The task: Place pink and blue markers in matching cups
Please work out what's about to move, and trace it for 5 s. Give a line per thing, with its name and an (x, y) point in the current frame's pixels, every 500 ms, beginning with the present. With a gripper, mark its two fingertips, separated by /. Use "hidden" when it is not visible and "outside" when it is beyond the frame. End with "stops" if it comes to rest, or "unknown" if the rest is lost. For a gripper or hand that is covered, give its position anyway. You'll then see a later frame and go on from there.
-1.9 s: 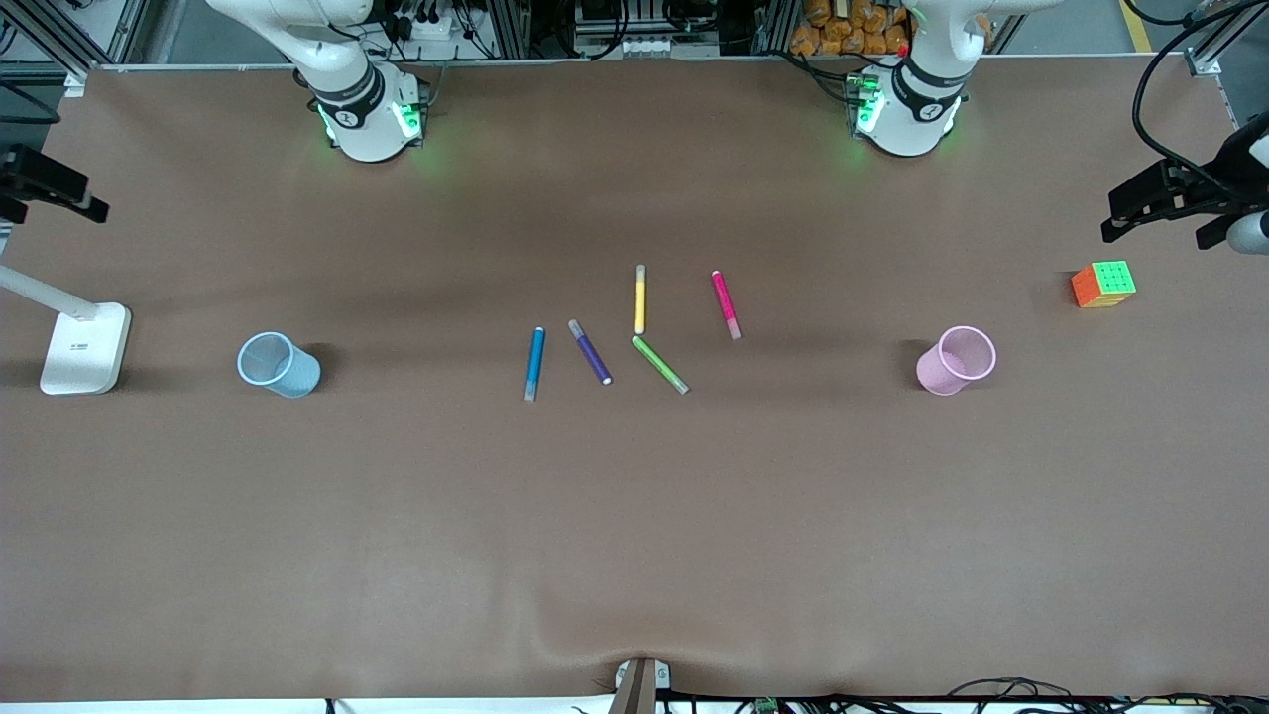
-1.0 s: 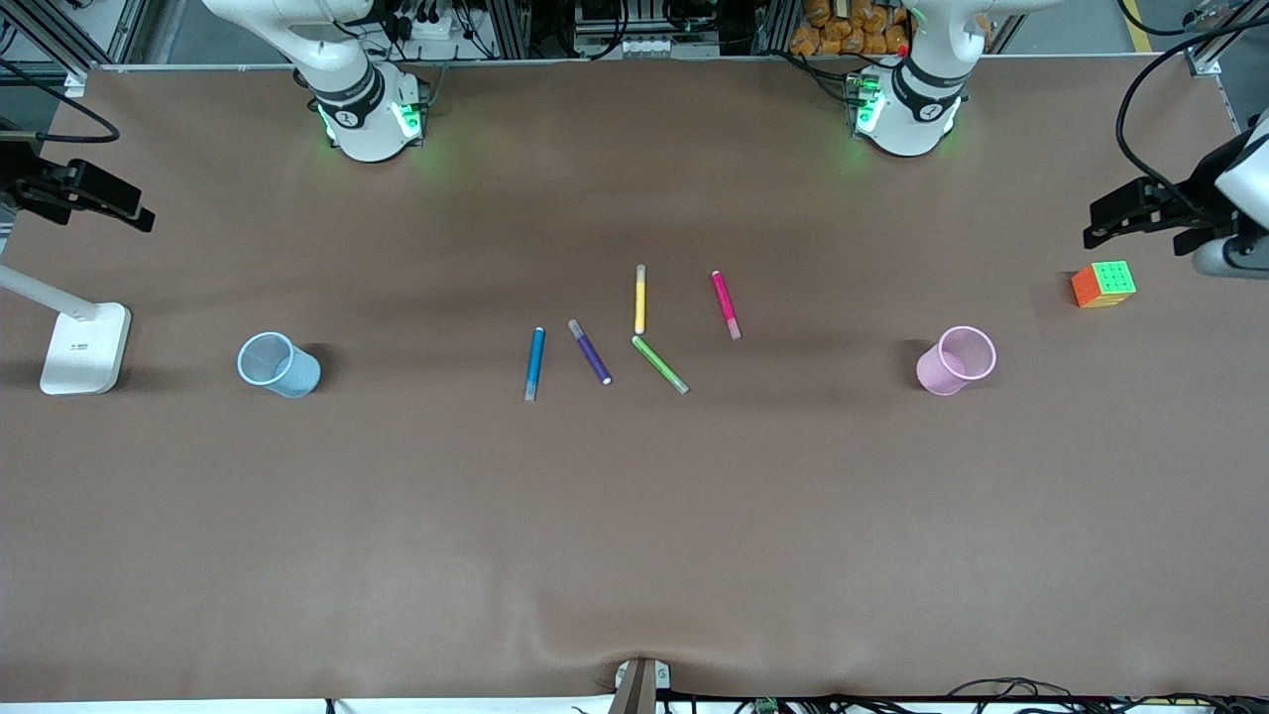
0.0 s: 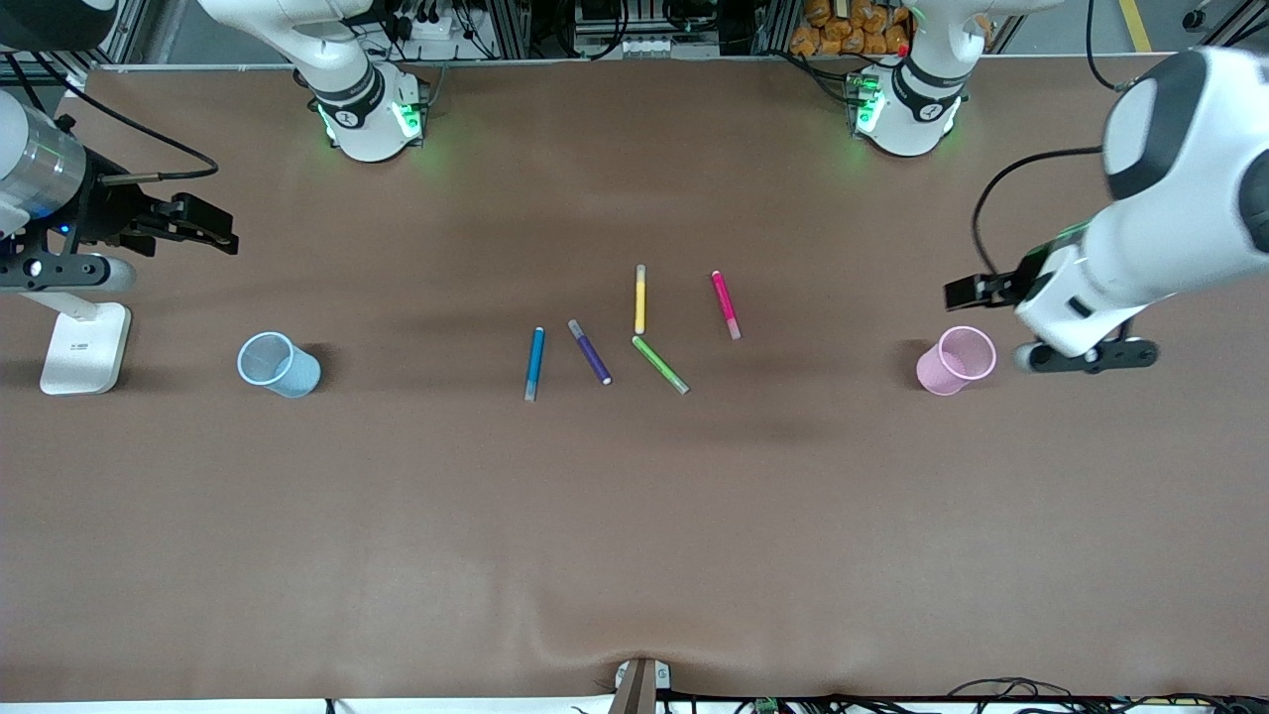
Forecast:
pink marker: (726, 305) (726, 305) (726, 305) (726, 305) (726, 305) (726, 305) (726, 305) (726, 305) (726, 307) (756, 316) (834, 323)
robot's left gripper: (955, 301)/(1024, 295) (884, 328)/(947, 317) (810, 344)/(867, 330) (735, 343)/(786, 329) (722, 333)/(767, 320) (717, 333)/(756, 319) (715, 329)/(741, 319) (722, 328)/(739, 321) (728, 329)/(737, 326) (755, 341)/(764, 338) (844, 356)/(855, 354)
robot's right gripper: (158, 246)/(234, 244) (216, 269)/(289, 263) (252, 293)/(323, 285) (247, 303)/(318, 296) (248, 304)/(319, 297) (272, 315)/(340, 308) (322, 371)/(387, 361) (414, 395)/(473, 381) (472, 391)/(527, 380) (491, 391)/(544, 387) (496, 391)/(548, 390)

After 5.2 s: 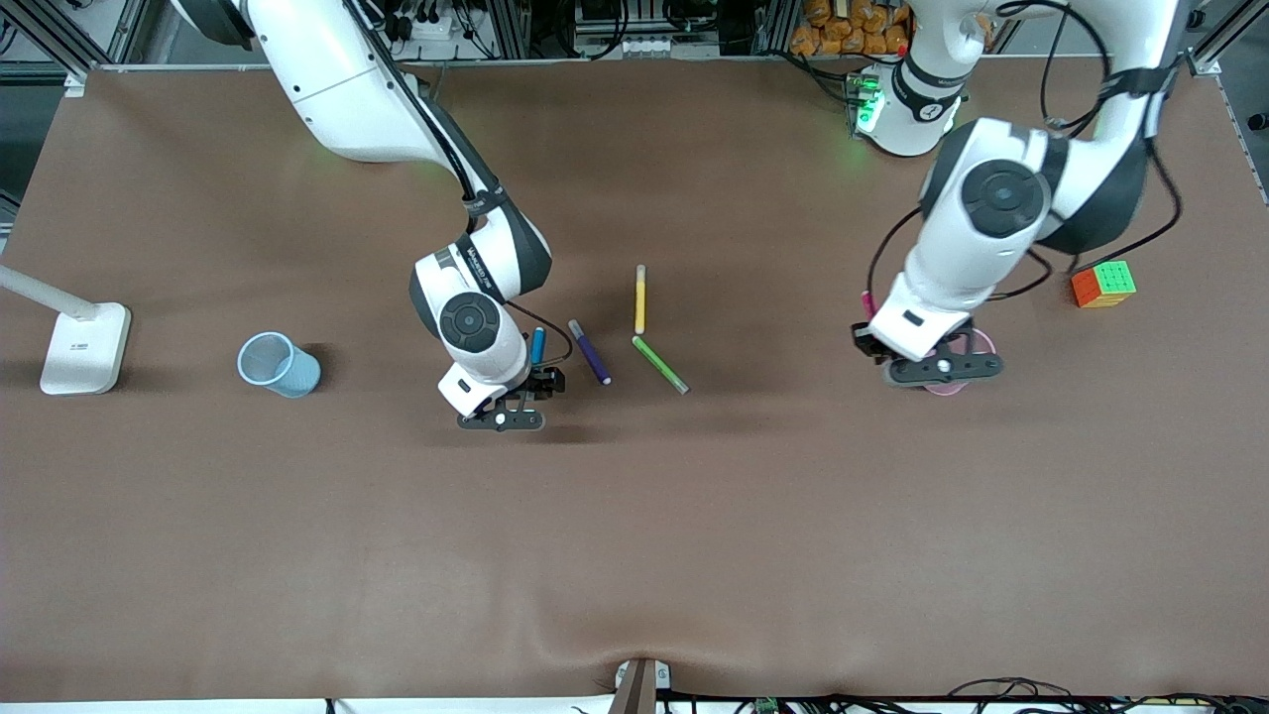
pink marker: (874, 325) (946, 340) (967, 352) (966, 357) (963, 359) stops
blue marker: (535, 363) (533, 364) hidden hidden hidden (289, 399) (282, 387) (274, 376) (266, 365) (272, 367) (276, 369)
robot's left gripper: (881, 357)/(892, 356) (962, 362)/(974, 362) (994, 380)/(1007, 382) (978, 379)/(989, 381) (976, 378)/(988, 379) (967, 384)/(980, 386) (960, 388)/(1006, 396) (970, 393)/(1035, 403) (983, 379)/(1051, 390) (992, 354)/(1062, 365) (1026, 309)/(1101, 319)
robot's right gripper: (496, 390)/(546, 390) (511, 391)/(538, 390) (520, 398)/(529, 397) (433, 431)/(443, 427) (379, 426)/(387, 419) (323, 407)/(327, 397) (290, 373)/(291, 362) (271, 375)/(272, 364) (280, 366)/(280, 356) (275, 375)/(278, 338) (243, 385)/(265, 329)

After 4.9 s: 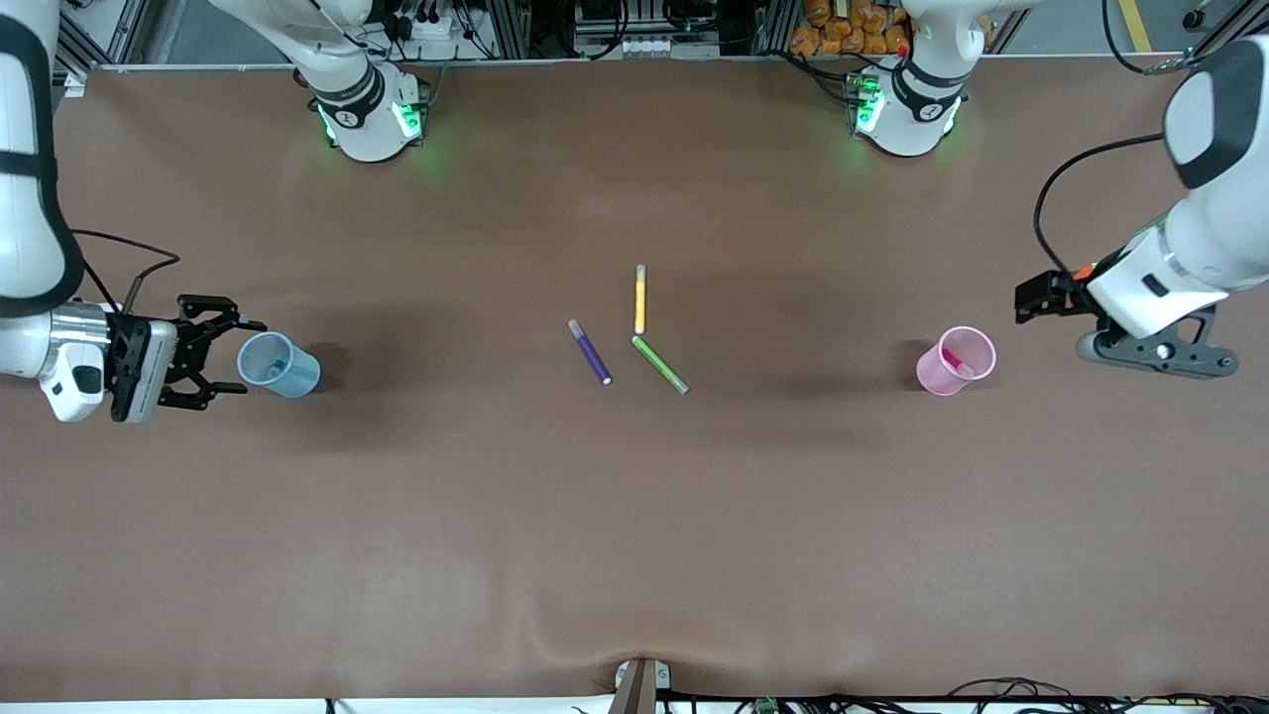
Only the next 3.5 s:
robot's left gripper: (1021, 316)/(1095, 325) (1058, 276)/(1138, 283) (1114, 246)/(1204, 249) (1123, 226)/(1213, 227) stops
robot's right gripper: (247, 384)/(265, 327) (212, 386)/(253, 341) (156, 356)/(217, 334) (136, 315)/(205, 312) (92, 279)/(163, 286) (83, 259)/(157, 266) (76, 242)/(151, 248) (76, 241)/(152, 246)

